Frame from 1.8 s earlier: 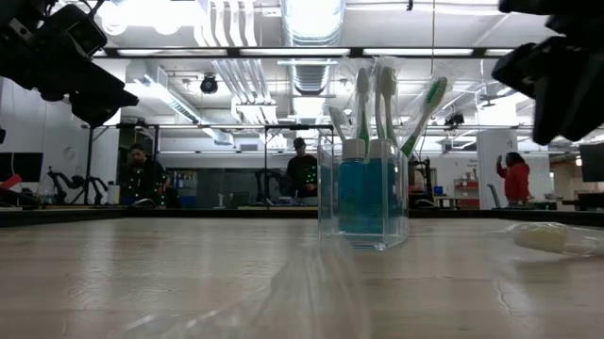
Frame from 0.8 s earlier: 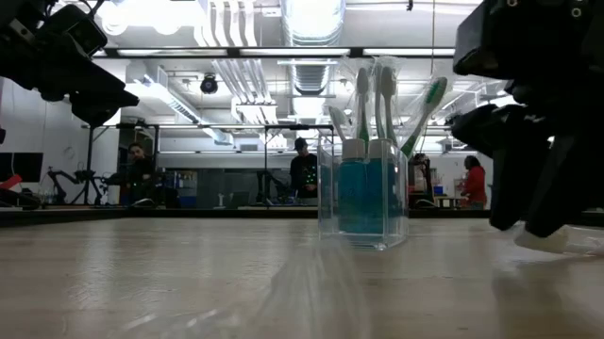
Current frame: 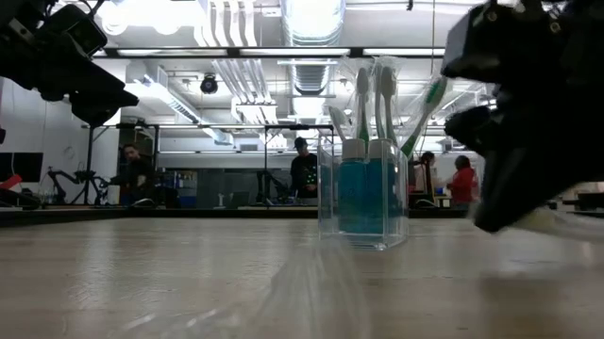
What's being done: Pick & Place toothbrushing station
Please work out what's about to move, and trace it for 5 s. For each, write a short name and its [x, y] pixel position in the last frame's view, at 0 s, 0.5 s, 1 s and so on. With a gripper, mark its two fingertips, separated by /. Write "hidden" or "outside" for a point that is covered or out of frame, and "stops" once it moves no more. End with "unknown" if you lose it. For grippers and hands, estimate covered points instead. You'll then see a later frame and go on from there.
wrapped orange toothbrush with yellow bristles: [580, 228] [524, 165] [472, 114] [425, 57] [361, 58] [345, 77] [352, 104] [352, 125] [337, 129] [332, 130] [329, 125]
robot's right gripper: [481, 226]/[480, 225] [408, 125]/[408, 125] [375, 60]/[375, 60] outside outside outside [314, 11]/[314, 11] [322, 22]/[324, 28] [321, 16]/[328, 32] outside/[330, 21] outside

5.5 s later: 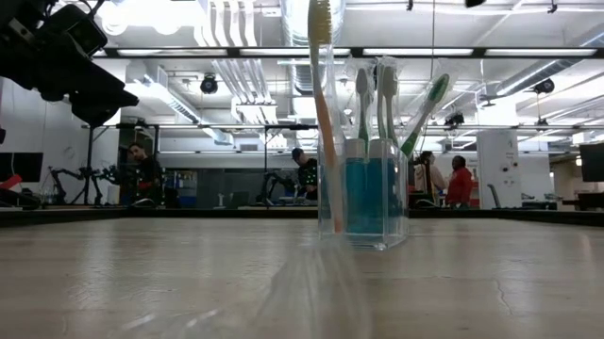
robot's right gripper: outside outside [478, 23]/[474, 35] [502, 3]/[490, 21] outside/[509, 4] outside/[507, 29] [540, 23]/[502, 53] [545, 44]/[504, 71] stops

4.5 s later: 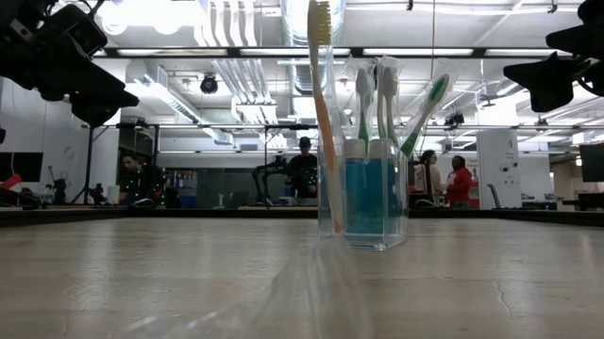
robot's left gripper: [134, 109]/[123, 98] [134, 109]/[123, 98] [139, 97]/[127, 85] [157, 31]/[145, 15] [168, 57]/[149, 43] [153, 53]/[133, 33] [130, 33]/[105, 9] [114, 68]/[88, 40] outside outside outside

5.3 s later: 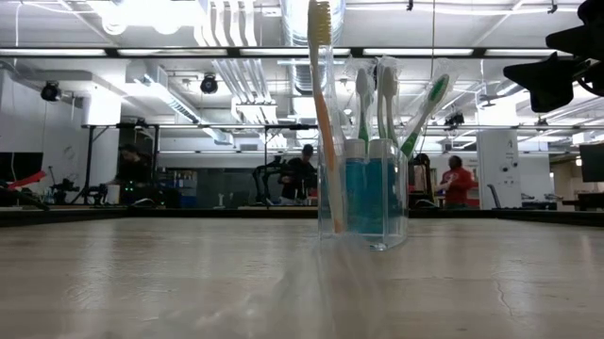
wrapped orange toothbrush with pale yellow bristles: [260, 315] [250, 311] [132, 273] [135, 254] [137, 234] [137, 227] [134, 234] [134, 234] [134, 234] [135, 233] [146, 213]
robot's left gripper: outside outside outside [32, 200]/[31, 200] [43, 194]/[42, 194] [37, 193]/[31, 193] [59, 148]/[44, 134] [231, 76]/[234, 55] [255, 148]/[257, 135] [250, 200]/[249, 196] [247, 232]/[245, 233]

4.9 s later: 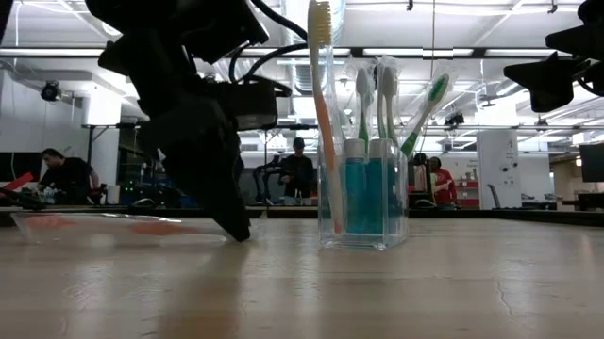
wrapped orange toothbrush with yellow bristles: [326, 117] [326, 117] [326, 117] [326, 117] [326, 117] [326, 117] [326, 116] [328, 116] [330, 115] [365, 119] [352, 122]
wrapped orange toothbrush with pale yellow bristles: [140, 228] [171, 156] [202, 84] [231, 24] [257, 17] [288, 18] [312, 31] [331, 49] [350, 68] [362, 100] [356, 129]
clear holder with mouthwash and green toothbrushes: [363, 195] [363, 195] [363, 195] [363, 195] [363, 195] [363, 195] [363, 195] [363, 195] [363, 195] [363, 195] [349, 196]
robot's left gripper: [248, 229]/[246, 231] [243, 225]/[243, 226] [259, 147]/[259, 147] outside outside outside outside outside outside [378, 5]/[378, 5] [375, 45]/[374, 44]

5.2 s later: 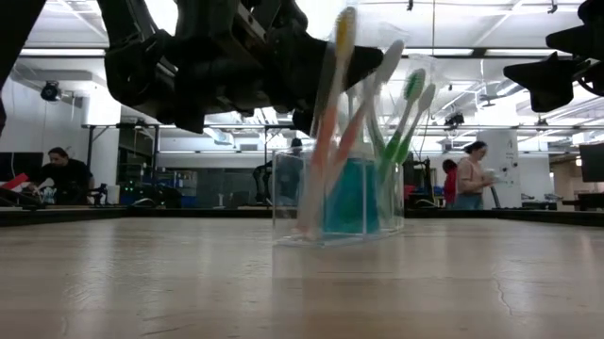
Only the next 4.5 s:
robot's left gripper: [372, 58]/[372, 56] [366, 58]/[358, 41] [353, 19]/[344, 2] outside outside outside [142, 25]/[118, 6] [138, 61]/[114, 45] [138, 70]/[114, 59] [137, 76]/[113, 65]

